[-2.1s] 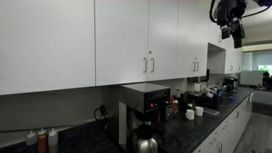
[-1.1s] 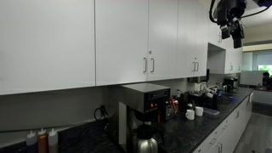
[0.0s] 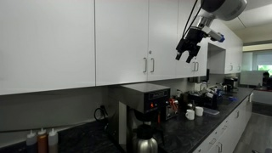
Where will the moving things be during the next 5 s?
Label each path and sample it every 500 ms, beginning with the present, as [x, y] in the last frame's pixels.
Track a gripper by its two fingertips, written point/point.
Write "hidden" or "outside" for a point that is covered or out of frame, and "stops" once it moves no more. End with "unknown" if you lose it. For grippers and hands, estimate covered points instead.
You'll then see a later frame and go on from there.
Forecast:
gripper: [187, 62]/[178, 60] [186, 62]/[177, 60] [184, 60]/[175, 58] [178, 59]/[169, 57] [170, 60]/[162, 59] [165, 60]/[157, 60] [163, 59]/[155, 60] [161, 59]/[153, 60] [160, 61]/[152, 61] [159, 61]/[151, 62] [157, 62]/[151, 62]

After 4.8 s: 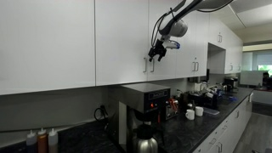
white cabinet door: [163, 39] [163, 39] [163, 39] [163, 39] [164, 39] [165, 39] [166, 39] [169, 40] [172, 40] [176, 40] [179, 40]
gripper: [158, 61]/[150, 62] [156, 62]/[152, 63] [154, 63]/[153, 63] [154, 63]/[153, 63] [156, 63]/[155, 63] [160, 63]/[159, 63] [163, 63]/[162, 63] [168, 62]/[167, 62] [174, 62]/[174, 62] [181, 62]/[180, 62] [185, 62]/[185, 62]

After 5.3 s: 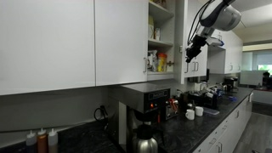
gripper: [188, 62]/[187, 62] [191, 62]/[190, 62] [193, 62]/[192, 62] [193, 62]/[192, 62] [193, 62]/[192, 62] [193, 62]/[192, 62] [193, 62]/[192, 62] [193, 62]/[192, 62] [197, 61]/[194, 61] [209, 56]/[203, 57] [222, 51]/[221, 51]

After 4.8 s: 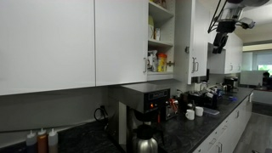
gripper: [218, 53]/[215, 54] [224, 49]/[226, 47] [217, 49]/[223, 48] [209, 53]/[217, 52] [194, 58]/[203, 64] [181, 57]/[187, 67] [181, 51]/[183, 63] [178, 51]/[179, 58] [176, 57]/[176, 57] [176, 59]/[176, 60] [177, 61]/[177, 61]

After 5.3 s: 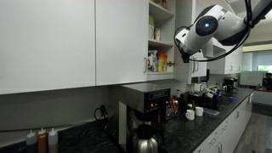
white cabinet door: [184, 40] [188, 40] [190, 40] [191, 40] [193, 40] [195, 40] [197, 40] [198, 40] stops
gripper: [182, 57]/[182, 58] [190, 57]/[190, 57] [192, 56]/[192, 56] [192, 56]/[192, 56] [194, 55]/[194, 55] [197, 54]/[197, 54] [199, 54]/[199, 54] [202, 54]/[202, 55] [205, 55]/[205, 55] [208, 59]/[208, 59] [208, 64]/[208, 64]

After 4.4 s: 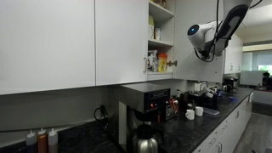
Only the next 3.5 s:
gripper: [207, 57]/[207, 57] [208, 63]/[208, 63] [207, 65]/[207, 65] [207, 64]/[207, 64] [206, 61]/[206, 61] [208, 58]/[208, 58] [212, 54]/[212, 54] [217, 51]/[216, 51]

